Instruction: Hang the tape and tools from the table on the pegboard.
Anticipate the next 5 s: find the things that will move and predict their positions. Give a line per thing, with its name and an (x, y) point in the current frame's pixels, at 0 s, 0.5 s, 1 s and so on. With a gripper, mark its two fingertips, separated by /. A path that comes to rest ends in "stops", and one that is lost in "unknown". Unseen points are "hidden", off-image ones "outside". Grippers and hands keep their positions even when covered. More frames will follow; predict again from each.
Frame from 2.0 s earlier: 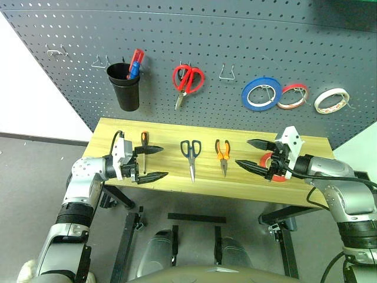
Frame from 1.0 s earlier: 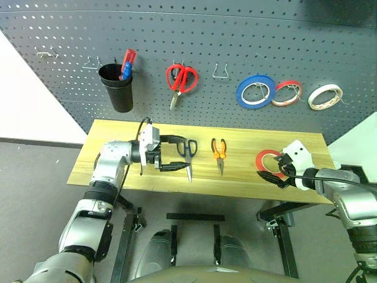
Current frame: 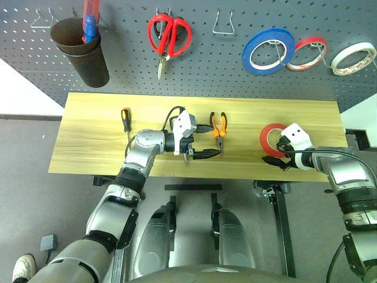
wide red tape roll: (276, 140) (274, 141) (273, 146) (300, 113) (314, 88) (293, 84) (288, 92) (287, 92) (288, 86) (296, 68) (306, 55)
orange-handled pliers: (219, 132) (219, 132) (222, 134) (221, 144) (216, 149) (215, 150) (217, 150) (216, 150) (216, 148) (215, 136) (215, 129)
blue-handled scissors: (183, 136) (183, 136) (186, 137) (187, 146) (184, 153) (183, 153) (185, 153) (184, 153) (184, 151) (181, 141) (179, 134)
orange and black screwdriver: (128, 130) (128, 130) (132, 131) (137, 140) (135, 147) (135, 149) (137, 149) (137, 149) (135, 147) (128, 137) (123, 131)
left gripper: (214, 128)/(221, 152) (209, 129)/(216, 153) (208, 126)/(213, 152) (207, 112)/(211, 139) (214, 94)/(219, 124) (212, 85)/(217, 114) (207, 90)/(213, 118) (195, 110)/(202, 135) (180, 126)/(187, 146) (176, 124)/(182, 145) (173, 122)/(180, 143)
right gripper: (276, 145)/(262, 158) (271, 146)/(264, 155) (268, 156)/(262, 162) (290, 126)/(280, 133) (301, 100)/(291, 108) (283, 96)/(276, 103) (287, 103)/(268, 112) (263, 131)/(244, 145) (246, 135)/(227, 139) (234, 129)/(216, 133) (225, 123)/(207, 126)

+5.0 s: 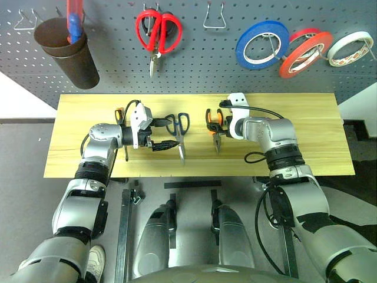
wide red tape roll: (306, 55) (306, 55) (307, 55) (309, 60) (299, 74) (288, 89) (284, 93) stops
orange-handled pliers: (215, 129) (215, 129) (221, 130) (237, 130) (233, 83) (229, 36) (224, 27) (218, 31) (214, 43) (215, 64) (217, 63)
blue-handled scissors: (179, 134) (179, 134) (180, 134) (183, 135) (183, 143) (184, 151) (183, 154) stops
orange and black screwdriver: (123, 131) (123, 131) (123, 131) (127, 131) (130, 139) (134, 146) (134, 149) stops
left gripper: (173, 122)/(180, 143) (171, 125)/(178, 145) (172, 124)/(180, 145) (173, 118)/(180, 140) (165, 99)/(174, 123) (158, 80)/(168, 106) (155, 77)/(166, 103) (153, 80)/(165, 103) (153, 81)/(164, 104) (153, 81)/(164, 104) (161, 119)/(174, 137)
right gripper: (225, 123)/(207, 126) (221, 125)/(204, 127) (223, 129)/(214, 132) (240, 129)/(230, 132) (236, 82)/(224, 83) (232, 35)/(219, 33) (227, 28)/(214, 26) (222, 34)/(209, 32) (221, 39)/(205, 36) (231, 42)/(208, 37) (243, 116)/(227, 136)

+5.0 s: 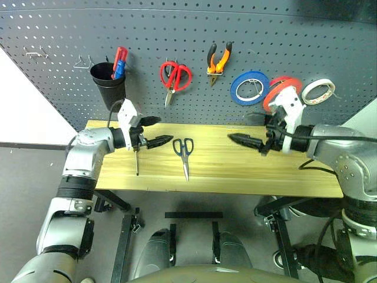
wide red tape roll: (283, 96) (287, 95) (293, 87) (301, 79) (305, 73) (307, 73) (309, 75) (308, 84) (297, 93) (295, 96) (293, 96)
orange-handled pliers: (217, 63) (221, 62) (224, 50) (228, 38) (230, 31) (232, 30) (234, 32) (236, 43) (231, 56) (230, 61) (229, 61)
blue-handled scissors: (184, 156) (186, 156) (186, 150) (186, 145) (186, 140) (190, 128) (189, 121) (190, 109) (186, 81) (180, 88) (184, 85)
orange and black screwdriver: (136, 151) (138, 151) (136, 145) (134, 139) (133, 136) (133, 135) (135, 136) (140, 139) (142, 145) stops
left gripper: (161, 119)/(174, 137) (167, 136)/(186, 144) (170, 144)/(188, 149) (173, 146)/(192, 150) (180, 144)/(191, 147) (184, 135)/(190, 137) (182, 130)/(186, 132) (179, 120)/(185, 126) (177, 96)/(184, 102) (173, 103)/(177, 106) (177, 99)/(181, 102)
right gripper: (243, 116)/(227, 136) (242, 129)/(231, 150) (248, 130)/(238, 151) (253, 131)/(243, 152) (258, 132)/(248, 153) (261, 125)/(250, 146) (263, 112)/(252, 135) (265, 96)/(255, 124) (264, 75)/(257, 106) (266, 77)/(255, 106) (266, 81)/(255, 110)

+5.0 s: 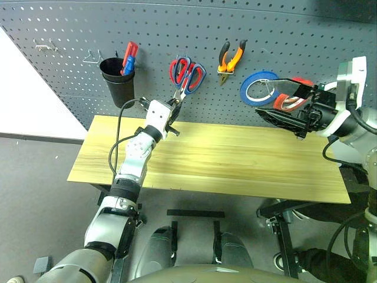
wide red tape roll: (293, 96) (292, 98) (292, 100) (293, 97) (309, 82) (311, 77) (311, 77) (313, 78) (301, 90) (304, 94) (302, 97)
orange-handled pliers: (229, 61) (228, 64) (229, 66) (227, 62) (238, 40) (239, 34) (239, 34) (240, 35) (233, 52) (238, 60) (237, 63)
blue-handled scissors: (184, 85) (184, 91) (184, 91) (181, 88) (184, 71) (183, 67) (181, 67) (181, 68) (185, 79) (192, 84) (191, 87)
orange and black screwdriver: (143, 148) (143, 149) (144, 150) (141, 148) (140, 138) (143, 135) (141, 135) (151, 132) (145, 96) (130, 33) (117, 16)
left gripper: (177, 99)/(181, 102) (174, 94)/(188, 101) (135, 119)/(166, 124) (126, 127)/(150, 132) (130, 125)/(153, 131) (133, 124)/(153, 129) (139, 123)/(144, 124) (149, 124)/(157, 126) (142, 90)/(152, 93) (123, 30)/(137, 32) (108, 3)/(121, 4)
right gripper: (266, 81)/(255, 110) (269, 81)/(256, 110) (243, 113)/(232, 136) (224, 120)/(213, 139) (209, 124)/(199, 143) (212, 126)/(203, 146) (216, 125)/(206, 144) (232, 112)/(221, 133) (246, 91)/(237, 116) (246, 75)/(238, 102) (247, 74)/(237, 101)

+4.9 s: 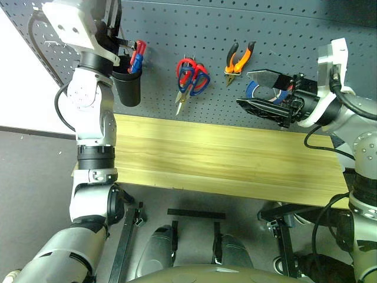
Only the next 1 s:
orange and black screwdriver: (117, 12) (119, 34) (121, 56)
left gripper: (110, 1)/(120, 2) (101, 9)/(125, 12) (92, 16)/(130, 23)
right gripper: (246, 74)/(236, 100) (249, 77)/(238, 104) (252, 81)/(240, 107)

